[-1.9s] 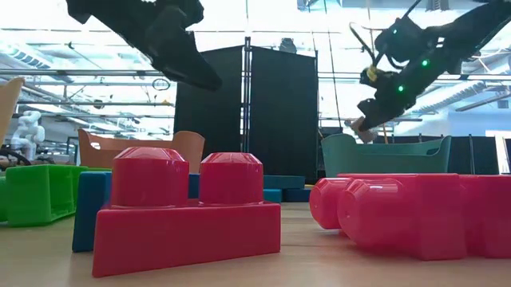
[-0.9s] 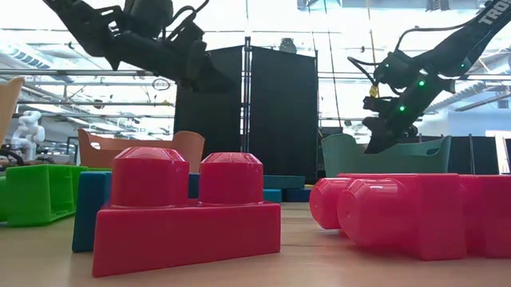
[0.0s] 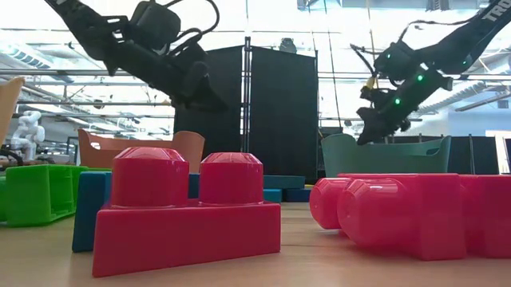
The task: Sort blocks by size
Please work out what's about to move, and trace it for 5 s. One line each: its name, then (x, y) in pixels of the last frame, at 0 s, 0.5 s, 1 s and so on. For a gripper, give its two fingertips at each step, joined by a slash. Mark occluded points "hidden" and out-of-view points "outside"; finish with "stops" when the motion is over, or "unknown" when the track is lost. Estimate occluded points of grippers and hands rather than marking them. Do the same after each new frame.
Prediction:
red arch block: hidden hidden hidden hidden hidden hidden hidden (229, 138) (240, 119) (254, 100) (259, 100)
robot's left gripper: (223, 111)/(229, 109) (211, 132)/(214, 128) (200, 139)/(201, 135) (190, 148)/(190, 144) (189, 176)/(190, 177) (192, 182)/(194, 184) (193, 183)/(194, 184) (224, 157)/(225, 152) (245, 120)/(244, 109) (259, 112)/(258, 100) (264, 109)/(263, 95)
robot's right gripper: (356, 144)/(359, 144) (332, 90)/(334, 92) (321, 91)/(322, 92) (305, 104)/(306, 105) (294, 108)/(295, 109) (294, 108)/(295, 109) (294, 108)/(295, 109) (294, 105)/(293, 103) (294, 96)/(287, 82) (281, 94)/(269, 80) (273, 104)/(262, 91)

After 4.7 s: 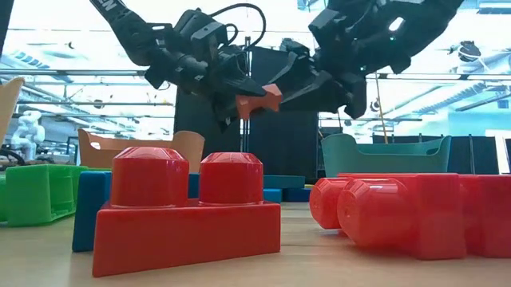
red arch block: (259, 100) (259, 100) (259, 101) (276, 108) (311, 93) (338, 91) (359, 117) (371, 141) (375, 151) hidden hidden
robot's left gripper: (263, 109)/(262, 96) (264, 109)/(263, 95) (265, 110)/(264, 94) (259, 111)/(259, 88) (246, 95)/(247, 79) (242, 104)/(244, 91) (235, 115)/(239, 105) (232, 116)/(239, 108) (231, 116)/(238, 110) stops
robot's right gripper: (276, 105)/(263, 91) (272, 103)/(264, 94) (272, 103)/(265, 96) (280, 112)/(276, 106) (321, 97)/(318, 94) (345, 92)/(345, 90) (365, 119)/(369, 117) (376, 142)/(382, 140) (379, 156)/(385, 155) (371, 155)/(379, 154) (364, 153)/(372, 151)

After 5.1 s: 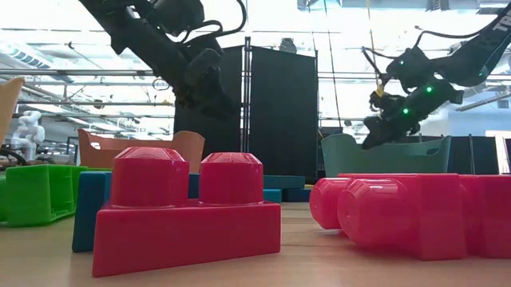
yellow rectangular block: hidden hidden hidden hidden hidden hidden (205, 164) (247, 127) (259, 116) (260, 114) (260, 112)
robot's left gripper: (227, 120)/(235, 114) (217, 127)/(222, 122) (176, 152)/(183, 147) (175, 164)/(170, 165) (170, 185)/(158, 187) (175, 184)/(173, 183) (201, 167)/(201, 166) (244, 131)/(244, 130) (251, 124)/(252, 122) stops
robot's right gripper: (361, 148)/(369, 146) (350, 114)/(357, 114) (342, 88)/(345, 91) (339, 81)/(341, 84) (337, 76)/(339, 80) (337, 72)/(338, 77) (331, 83)/(328, 86) (323, 77)/(314, 70) (297, 88)/(286, 77) (273, 123)/(262, 95) (260, 125)/(255, 102)

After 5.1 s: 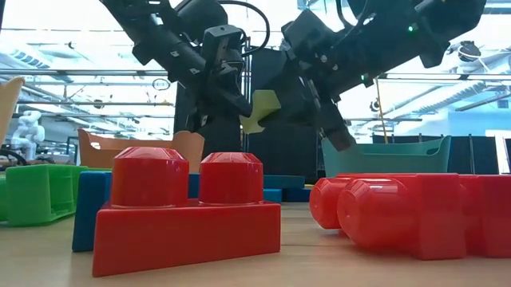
yellow rectangular block: (259, 112) (259, 112) (259, 112) (277, 118) (304, 111) (340, 104) (363, 121) hidden hidden hidden hidden
robot's left gripper: (250, 121)/(251, 119) (250, 121)/(251, 119) (249, 125)/(253, 117) (247, 106)/(251, 92) (226, 88)/(228, 77) (216, 90)/(218, 80) (214, 100)/(215, 91) (213, 125)/(216, 120) (211, 129)/(214, 124) (208, 127)/(209, 120) (192, 117)/(186, 109)
robot's right gripper: (259, 122)/(254, 100) (259, 118)/(255, 103) (259, 117)/(256, 104) (268, 122)/(266, 109) (300, 114)/(301, 106) (342, 97)/(345, 92) (363, 128)/(366, 125) (363, 151)/(368, 150) (367, 155)/(376, 153) (361, 137)/(371, 139) (345, 104)/(349, 112)

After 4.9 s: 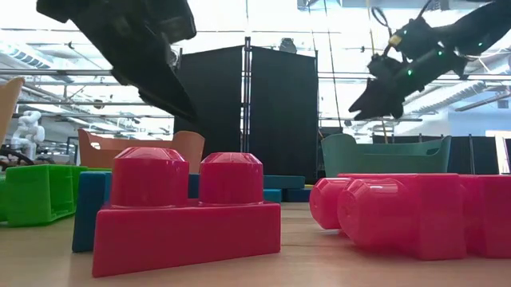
yellow rectangular block: hidden hidden hidden hidden hidden (260, 105) (270, 105) (279, 101) (284, 92) stops
robot's left gripper: (196, 120)/(191, 111) (199, 132)/(191, 125) (198, 175)/(197, 170) (205, 196)/(204, 194) (215, 189)/(215, 189) (246, 121)/(246, 120) (261, 113)/(262, 111) (266, 114)/(267, 112) (272, 107)/(272, 105) (277, 99)/(278, 96) (275, 102)/(276, 100)
robot's right gripper: (348, 111)/(353, 118) (338, 86)/(338, 98) (336, 82)/(337, 94) (324, 85)/(323, 98) (310, 86)/(307, 99) (315, 77)/(303, 85) (328, 68)/(310, 61) (321, 77)/(306, 60) (308, 85)/(297, 65) (297, 80)/(286, 63) (280, 94)/(272, 78)

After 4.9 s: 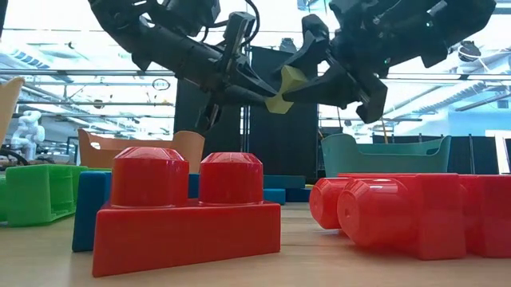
yellow rectangular block: (286, 89) (286, 91) (293, 102) (313, 94) (342, 97) (362, 107) hidden hidden hidden hidden hidden
robot's left gripper: (275, 102)/(276, 100) (274, 103)/(277, 97) (268, 97)/(272, 86) (239, 71)/(242, 62) (216, 90)/(219, 84) (193, 106)/(196, 103) (184, 114)/(187, 111) (184, 114)/(186, 111) (183, 127)/(185, 127) (177, 134)/(178, 132) (141, 128)/(137, 120)
robot's right gripper: (281, 94)/(271, 77) (278, 89)/(273, 80) (283, 104)/(279, 95) (306, 96)/(303, 90) (332, 98)/(331, 94) (351, 108)/(352, 104) (361, 137)/(364, 134) (364, 160)/(368, 157) (359, 158)/(366, 154) (346, 115)/(352, 115) (333, 89)/(335, 94)

